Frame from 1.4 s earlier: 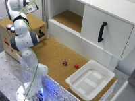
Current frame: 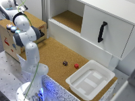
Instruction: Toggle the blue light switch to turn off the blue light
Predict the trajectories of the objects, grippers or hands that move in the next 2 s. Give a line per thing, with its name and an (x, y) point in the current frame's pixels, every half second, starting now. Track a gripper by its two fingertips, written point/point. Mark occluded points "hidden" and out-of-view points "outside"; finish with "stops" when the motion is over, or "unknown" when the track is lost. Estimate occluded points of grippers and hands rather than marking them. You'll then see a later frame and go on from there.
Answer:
gripper: (13, 18)/(11, 19) (11, 20)/(11, 20) (12, 22)/(12, 22) (13, 23)/(12, 23) (13, 24)/(13, 24)

